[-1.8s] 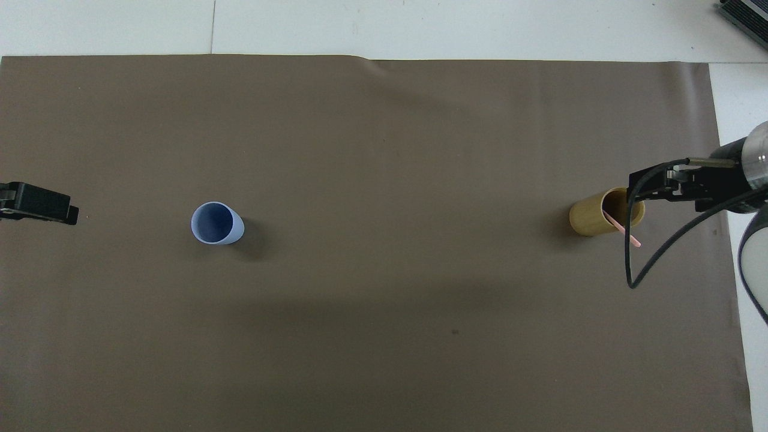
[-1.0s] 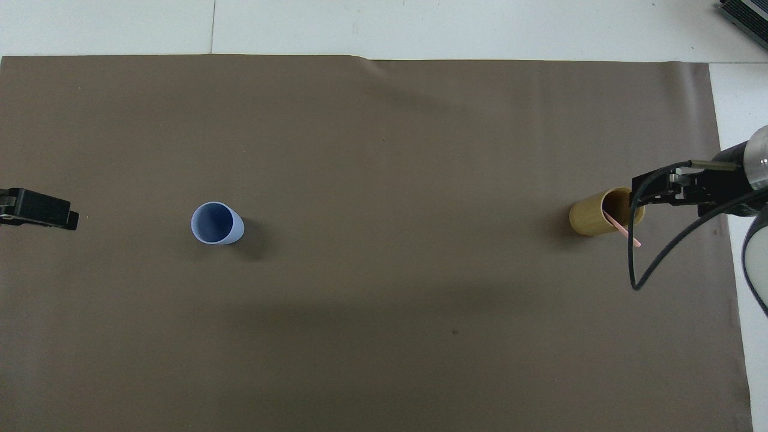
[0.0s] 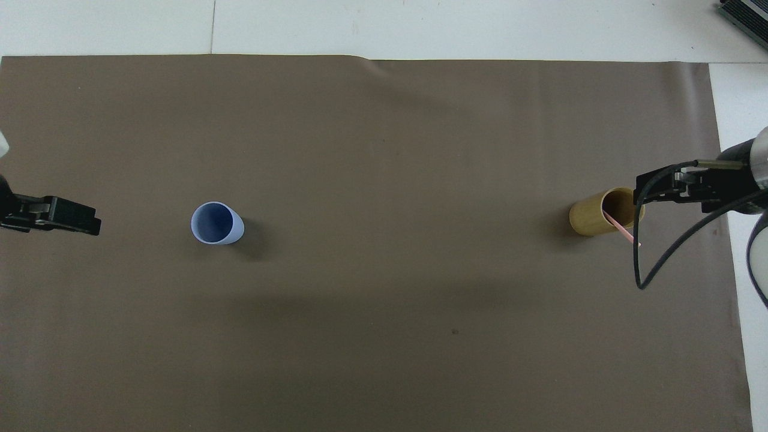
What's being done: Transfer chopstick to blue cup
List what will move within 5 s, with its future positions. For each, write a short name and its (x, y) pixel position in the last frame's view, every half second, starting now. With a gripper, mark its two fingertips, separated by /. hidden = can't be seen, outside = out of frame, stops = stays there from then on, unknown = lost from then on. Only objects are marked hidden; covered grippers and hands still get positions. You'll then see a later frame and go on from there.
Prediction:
blue cup: (217, 223) (217, 223) (217, 223) (217, 223) (217, 223) (215, 215) (255, 203) (346, 211) (406, 225) (421, 237) (432, 249)
robot's left gripper: (92, 225)/(26, 224) (147, 215)/(93, 223) (204, 210)/(158, 221) (214, 221)/(172, 231) (201, 225)/(190, 228) (197, 224)/(194, 225) (216, 194)/(213, 195) (347, 223)/(344, 224) (392, 232)/(389, 233) (415, 253)/(413, 254) (420, 248)/(407, 252)

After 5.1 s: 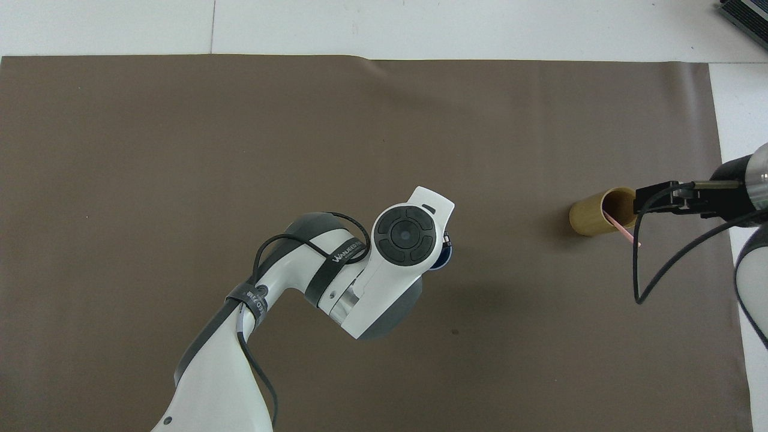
pink chopstick: (616, 224) (616, 224) (616, 224) (616, 224) (616, 224) (616, 224) (616, 224) (616, 224) (616, 223) (619, 224) (636, 226)
robot's left gripper: (421, 247)/(403, 253) (395, 218)/(348, 235) (294, 184)/(245, 199) (193, 197)/(141, 202) (117, 202)/(58, 200) (65, 212)/outside (46, 215)/outside (49, 218)/outside (56, 222)/outside stops
robot's right gripper: (703, 210)/(639, 207) (701, 201)/(637, 198) (674, 207)/(618, 203) (660, 225)/(606, 224) (655, 225)/(602, 230) (650, 230)/(608, 239) (640, 228)/(617, 235) (636, 232)/(619, 239) (631, 234)/(625, 236) (649, 239)/(643, 241) (685, 236)/(678, 238)

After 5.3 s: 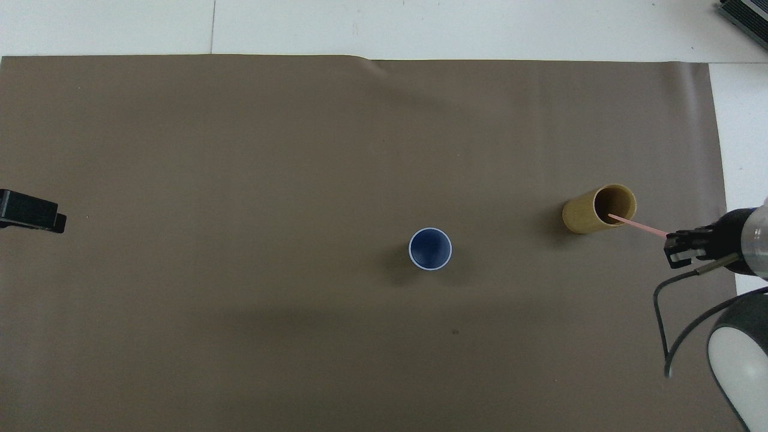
pink chopstick: (646, 228) (648, 227) (571, 242) (494, 255) (456, 258) (440, 259) (434, 264) (434, 268) stops
robot's right gripper: (692, 235)/(685, 237) (683, 236)/(675, 237) (574, 255)/(567, 254) (496, 275)/(489, 274) (463, 271)/(456, 270) (456, 274)/(450, 273) (449, 278)/(443, 278) (460, 277)/(435, 275) (536, 232)/(477, 225) (611, 214)/(547, 204) (679, 203)/(609, 196)

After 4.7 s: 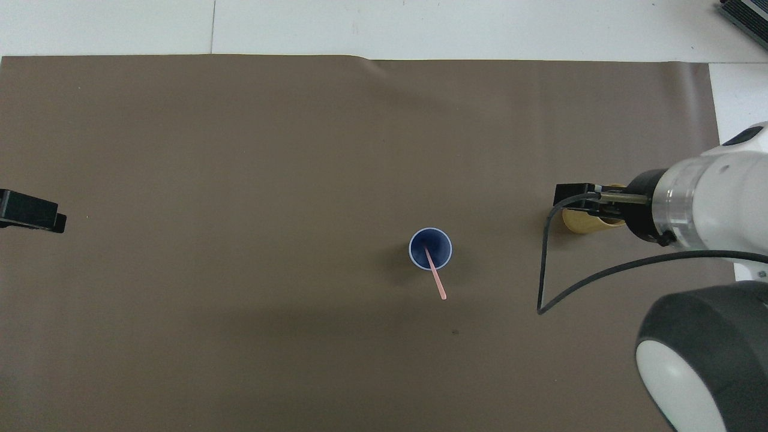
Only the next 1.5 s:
robot's right gripper: (651, 207)/(585, 198) (679, 207)/(610, 202) (687, 211)/(618, 207) (687, 213)/(619, 209)

